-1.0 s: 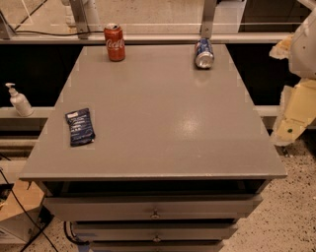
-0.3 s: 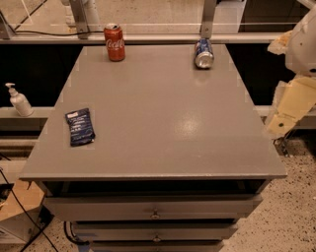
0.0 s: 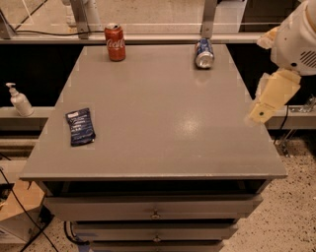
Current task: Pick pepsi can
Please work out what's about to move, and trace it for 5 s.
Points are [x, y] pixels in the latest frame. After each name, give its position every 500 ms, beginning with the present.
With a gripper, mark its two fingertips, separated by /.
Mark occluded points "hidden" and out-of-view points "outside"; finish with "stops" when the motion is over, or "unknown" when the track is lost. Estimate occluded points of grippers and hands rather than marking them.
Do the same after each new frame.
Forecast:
robot gripper: [251, 124]/[258, 42] [238, 110]/[251, 37] [236, 108]/[250, 37] [219, 97]/[245, 36] [203, 86]/[240, 34] [201, 81]/[239, 36] [198, 76]/[238, 37] [192, 72]/[233, 39] [185, 65]/[225, 39] [183, 65]/[221, 42] [182, 65]/[217, 45]

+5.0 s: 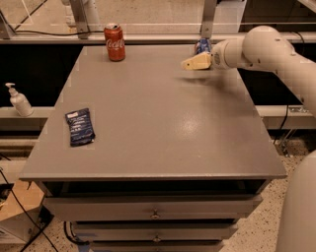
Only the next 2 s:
blue pepsi can: [204, 53] [204, 52] [204, 51] [204, 44] [203, 29]
robot gripper: [182, 65]/[217, 45] [188, 62]/[213, 47] [193, 58]/[209, 48] [196, 53]/[211, 42] [198, 39]/[213, 27]

